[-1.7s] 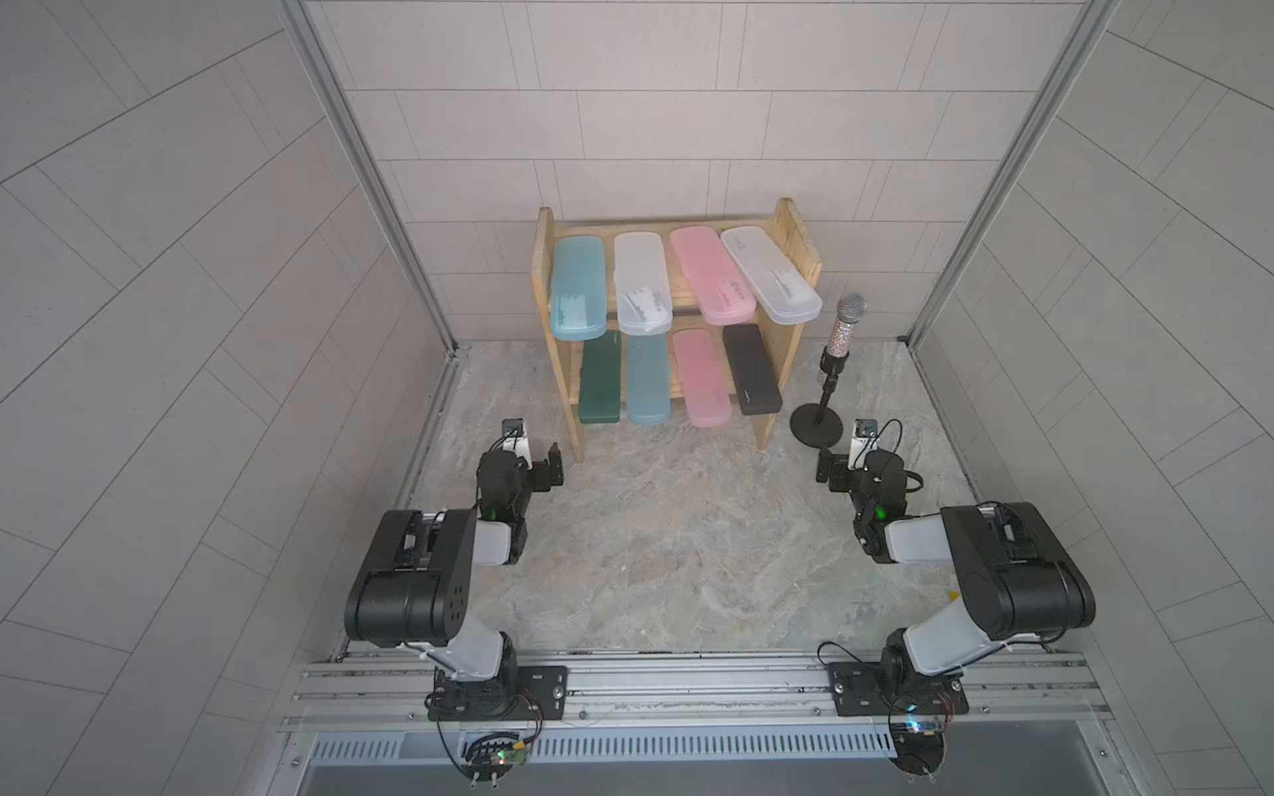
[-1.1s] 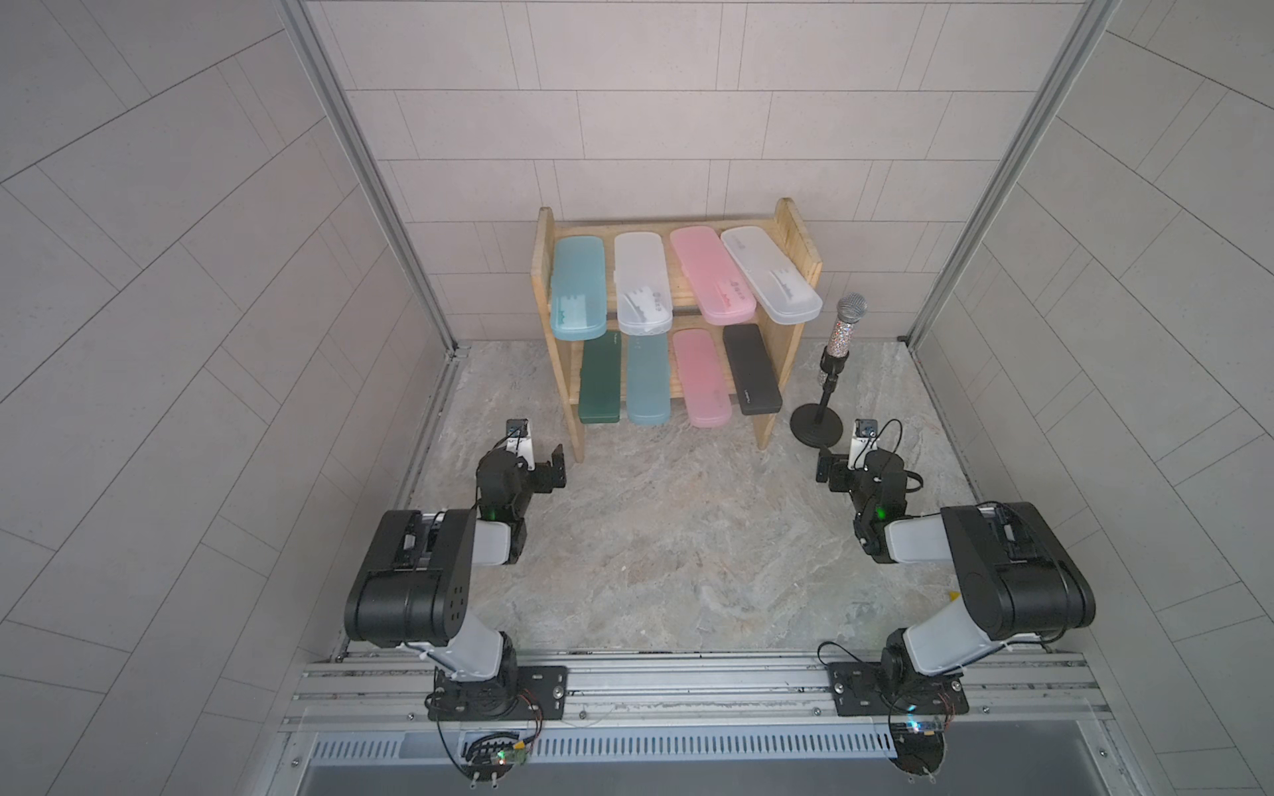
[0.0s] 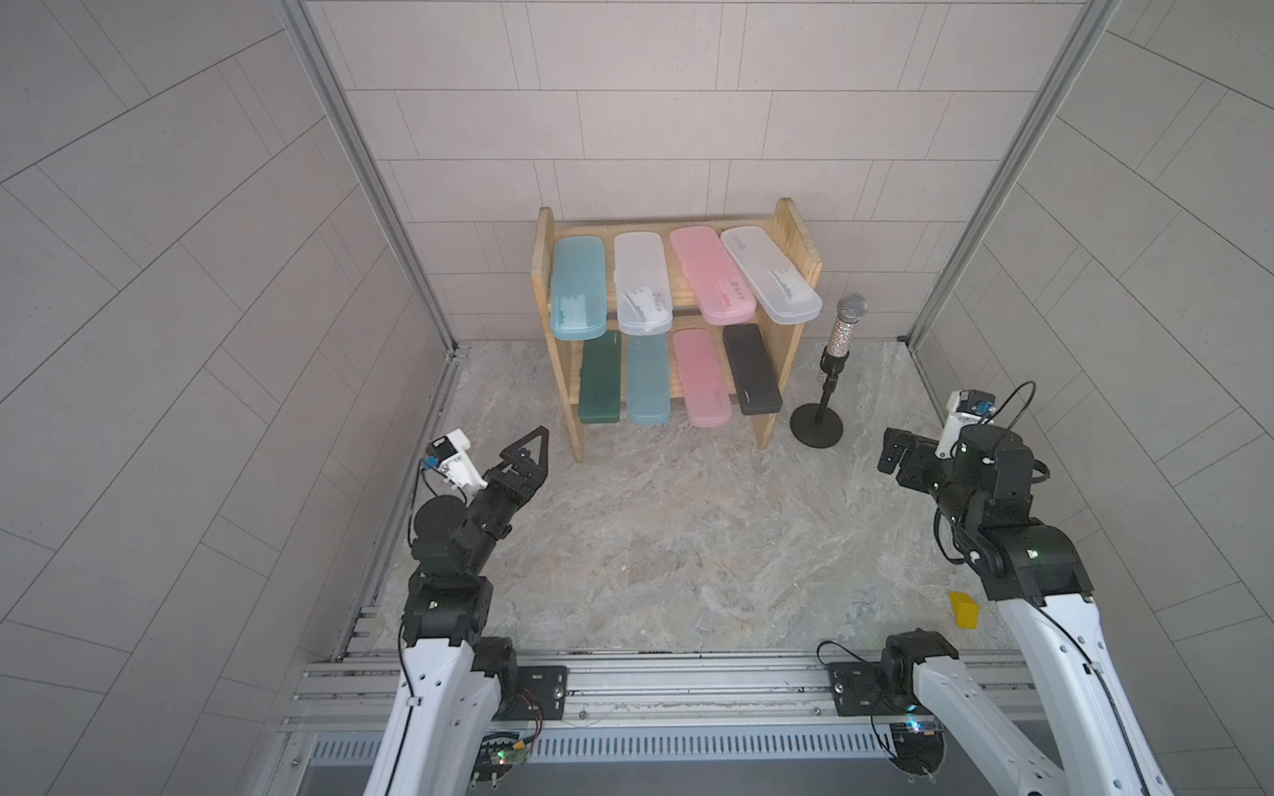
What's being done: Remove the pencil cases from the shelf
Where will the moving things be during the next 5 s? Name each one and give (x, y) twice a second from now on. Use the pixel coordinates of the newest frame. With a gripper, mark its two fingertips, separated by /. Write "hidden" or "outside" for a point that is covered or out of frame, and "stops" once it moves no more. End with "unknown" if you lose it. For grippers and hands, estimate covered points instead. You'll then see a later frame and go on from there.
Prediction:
dark green pencil case: (599, 376) (599, 376) (599, 376) (601, 375) (600, 382) (582, 418) (575, 444) stops
left gripper: (541, 426)/(547, 432) (560, 414)/(564, 421) (578, 403)/(581, 410) (587, 395)/(589, 403) (585, 400)/(588, 408) (566, 443)/(573, 448) (553, 480)/(563, 484) stops
right gripper: (878, 466)/(886, 430) (871, 465)/(879, 428) (865, 464)/(873, 427) (861, 462)/(869, 424) (859, 462)/(865, 425) (843, 481)/(840, 450) (769, 514)/(765, 502) (662, 499)/(658, 486) (596, 475)/(590, 460) (560, 468)/(554, 453) (559, 470)/(553, 455)

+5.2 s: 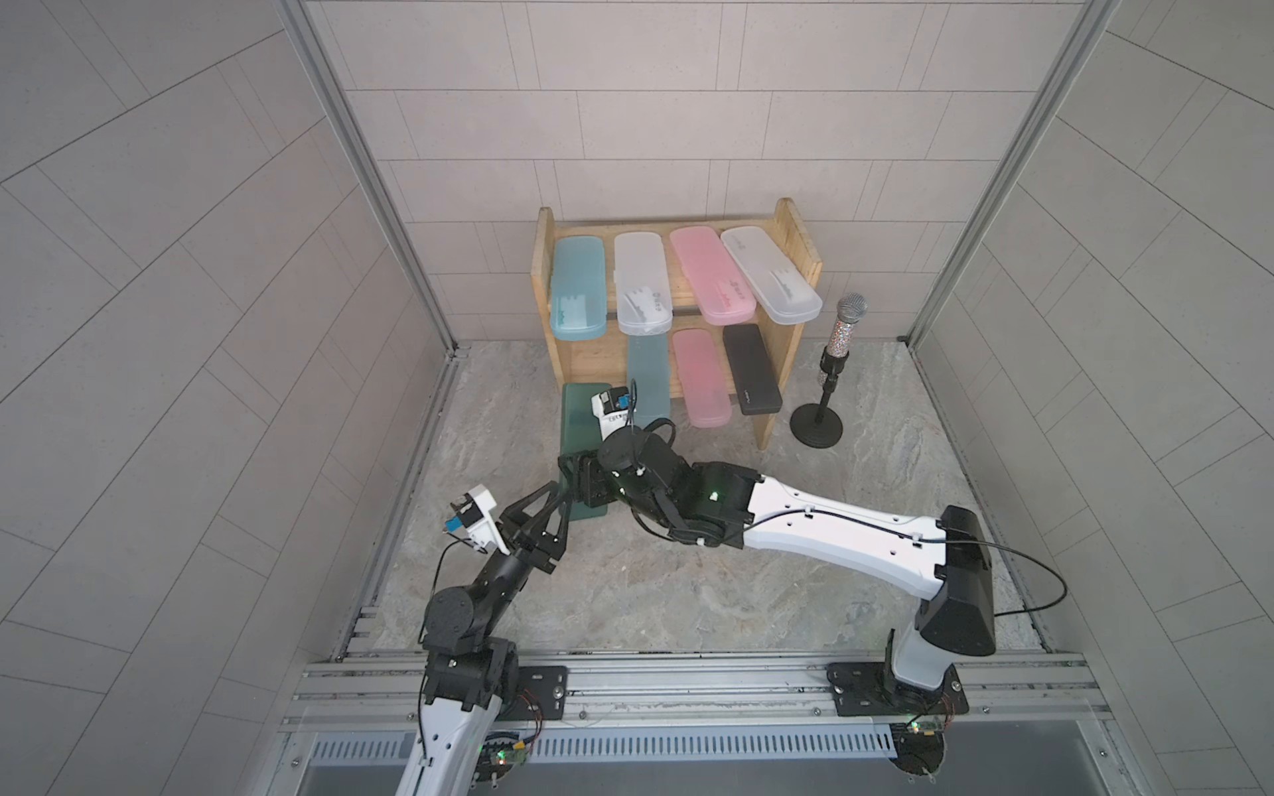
dark green pencil case: (585, 450) (723, 499) (814, 517) (804, 525) stops
light blue pencil case: (647, 376) (647, 376) (647, 376) (647, 376) (647, 376) (647, 376) (647, 376) (647, 376) (626, 391) (600, 411) (580, 427)
left gripper: (553, 482)/(571, 494) (529, 478)/(563, 482) (563, 470)/(569, 480) (565, 466)/(571, 474) (592, 445)/(598, 452) (620, 424)/(626, 430) (636, 402)/(641, 408) (642, 395)/(646, 401) (621, 419)/(626, 424) (593, 451)/(600, 455) (571, 477)/(579, 481)
right gripper: (563, 472)/(557, 458) (705, 521)/(699, 507) (790, 521)/(788, 496) (780, 527)/(776, 496) (798, 514)/(795, 481) (815, 500)/(814, 467) (817, 490)/(817, 456) (815, 483)/(815, 451) (780, 483)/(777, 456) (737, 484)/(731, 465) (686, 483)/(678, 469)

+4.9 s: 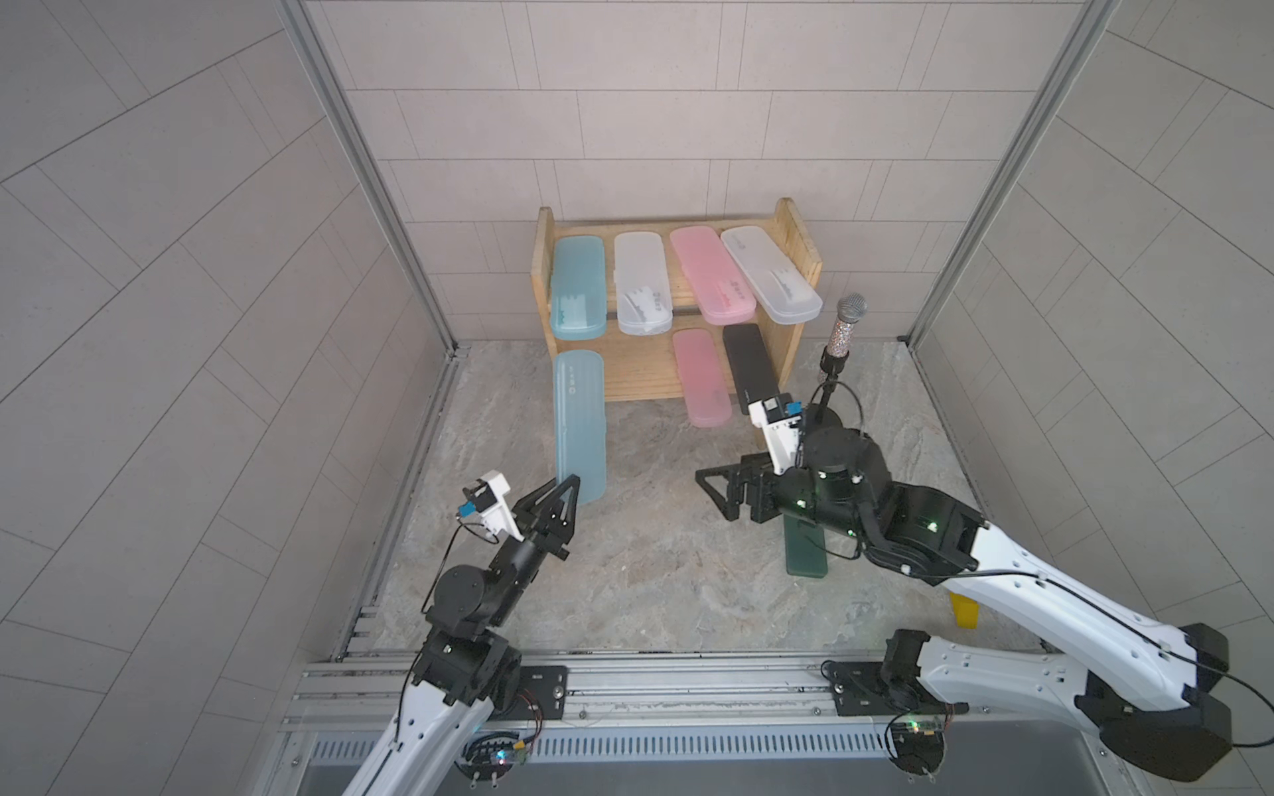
light blue pencil case: (579, 426) (583, 432) (584, 438) (595, 445) (647, 462) (698, 480) (741, 497) (753, 515) (766, 522) (776, 521) (776, 521)
right gripper: (703, 486)/(695, 472) (621, 472)/(613, 457) (585, 463)/(577, 447) (575, 459)/(568, 443) (625, 477)/(619, 461) (675, 495)/(670, 479) (717, 512)/(713, 494) (729, 522)/(725, 499) (742, 526)/(738, 500) (751, 525)/(748, 496) (751, 522)/(749, 492)

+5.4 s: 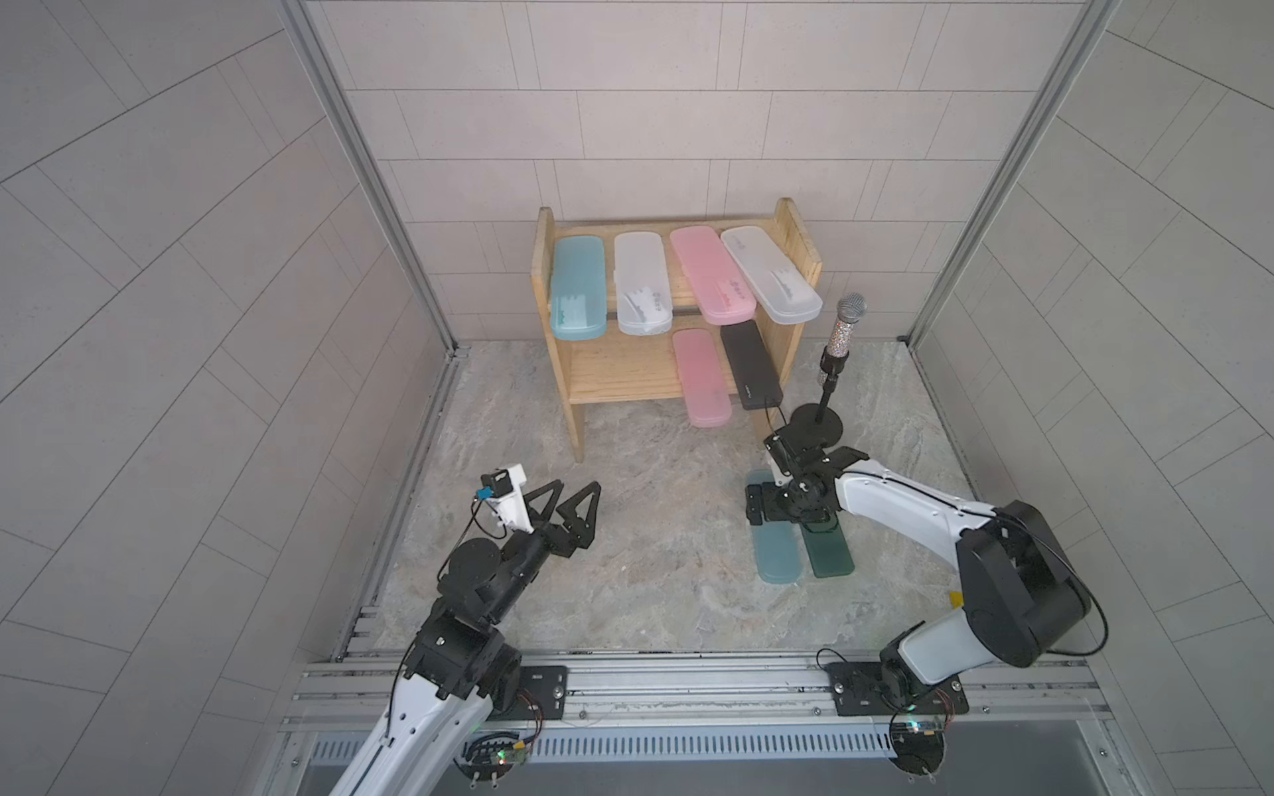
pink pencil case: (701, 378) (701, 378) (701, 378) (701, 378) (701, 378) (702, 375) (680, 391) (640, 422) (631, 429) (630, 438) (627, 443)
left gripper: (559, 480)/(599, 482) (636, 457)/(643, 462) (684, 431)/(688, 437) (699, 413)/(704, 419) (705, 402)/(710, 409) (704, 399)/(708, 407) (678, 425)/(683, 432) (636, 467)/(641, 473) (623, 479)/(630, 485) (620, 488)/(628, 493) (618, 493)/(625, 498)
right gripper: (748, 519)/(746, 488) (787, 494)/(783, 464) (815, 483)/(809, 455) (819, 484)/(813, 455) (825, 487)/(819, 457) (829, 491)/(823, 461) (804, 487)/(798, 464) (747, 479)/(740, 467) (676, 468)/(668, 455) (635, 458)/(627, 444) (613, 458)/(608, 444)

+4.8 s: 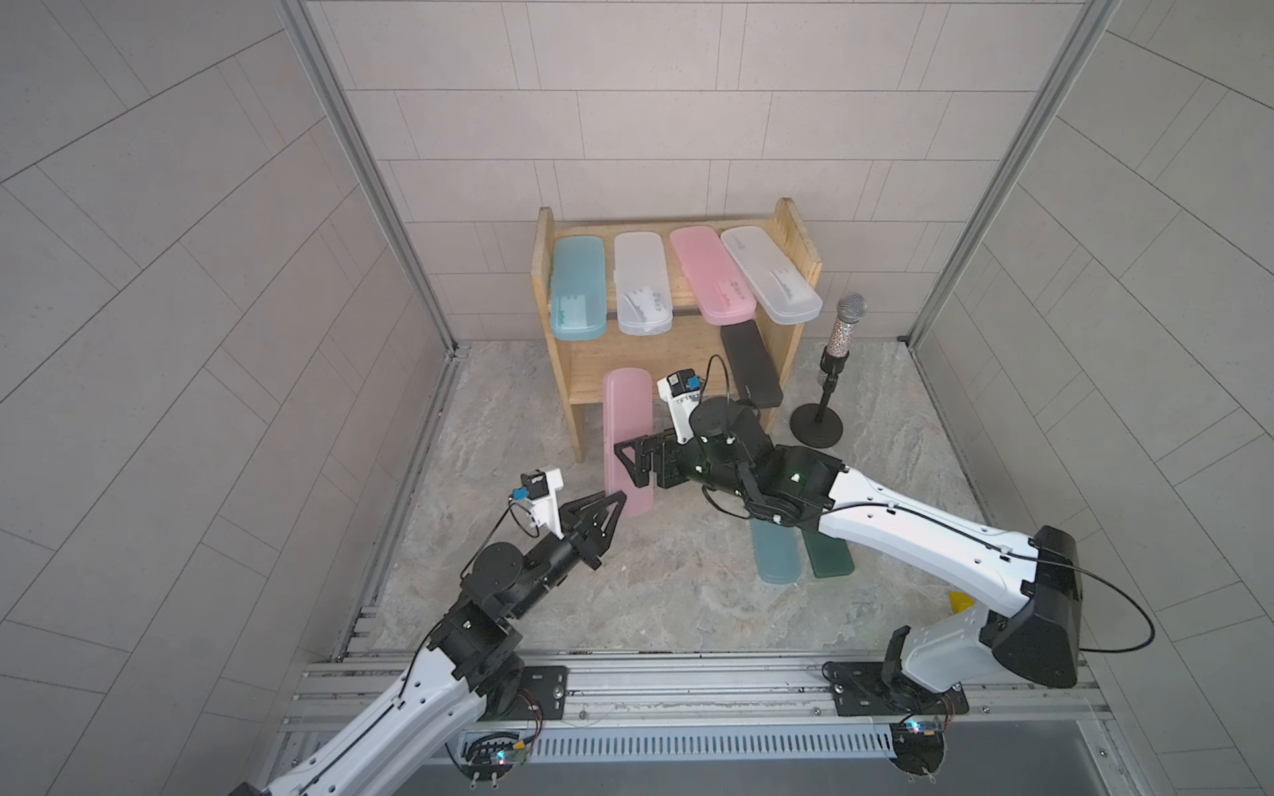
pink pencil case: (629, 442) (625, 446) (625, 449) (625, 452) (686, 485) (717, 522) (726, 530) stops
left gripper: (619, 492)/(627, 496) (617, 496)/(623, 501) (615, 499)/(623, 503) (615, 501)/(621, 507) (593, 496)/(623, 506) (595, 496)/(626, 504) (592, 494)/(627, 501) (595, 488)/(625, 494) (620, 450)/(628, 457) (635, 374)/(643, 382) (715, 432)/(721, 438)
right gripper: (619, 458)/(613, 444) (605, 458)/(599, 444) (603, 458)/(597, 446) (601, 458)/(595, 446) (662, 489)/(658, 475) (693, 523)/(687, 499) (701, 531)/(695, 502) (707, 523)/(701, 493) (739, 507)/(734, 481) (812, 507)/(808, 476) (826, 496)/(820, 462)

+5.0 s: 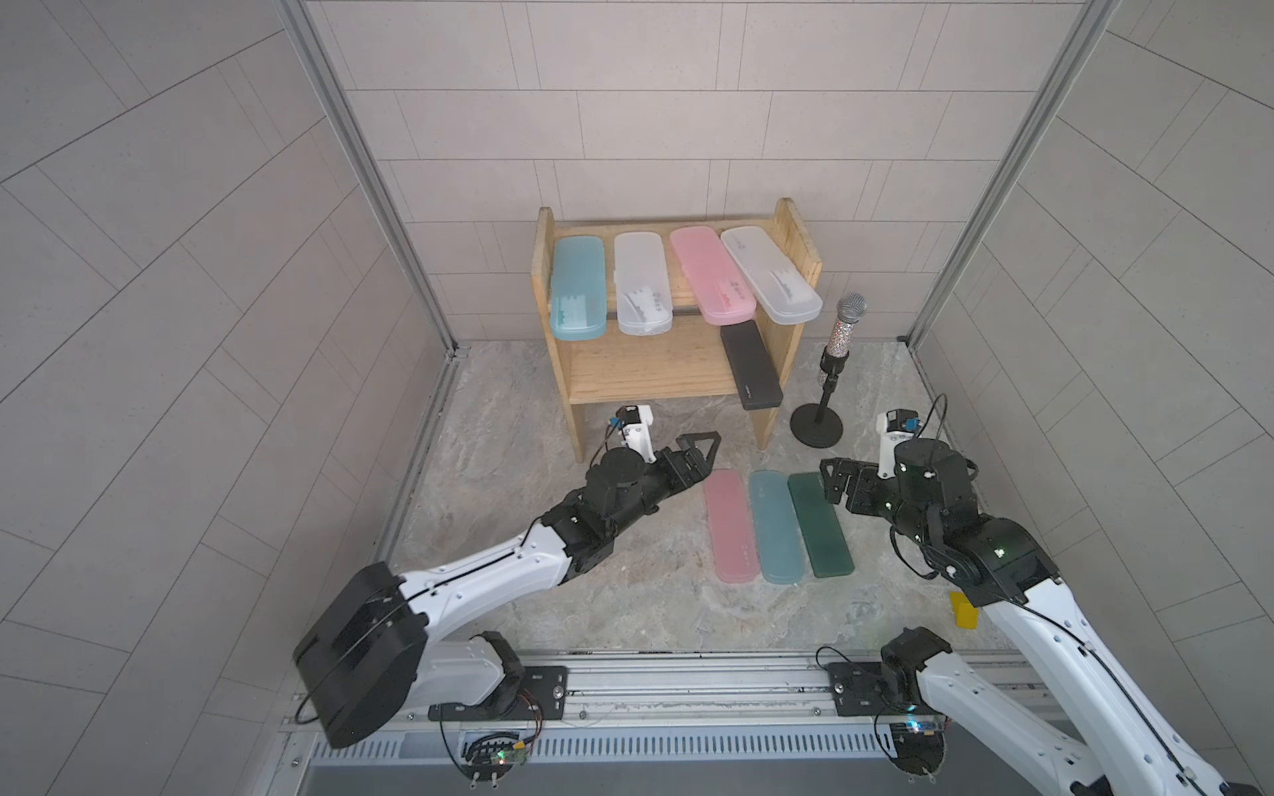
black pencil case: (751, 364) (751, 364) (751, 364) (751, 364) (751, 364) (754, 360) (723, 384) (659, 424) (634, 447) (620, 461) (619, 464)
left gripper: (715, 432)/(721, 438) (757, 408)/(762, 414) (758, 398)/(764, 406) (759, 381)/(766, 392) (754, 384)/(762, 394) (754, 386)/(760, 394) (725, 414)/(731, 422) (657, 468)/(663, 474) (631, 494)/(637, 500) (616, 509)/(622, 515) (615, 511)/(621, 517)
right gripper: (826, 496)/(820, 462) (832, 501)/(824, 472) (836, 490)/(828, 458) (834, 481)/(829, 453) (835, 480)/(831, 452) (840, 482)/(834, 454) (848, 484)/(838, 456) (778, 482)/(770, 470) (694, 475)/(687, 463) (631, 472)/(625, 460) (609, 470)/(603, 456)

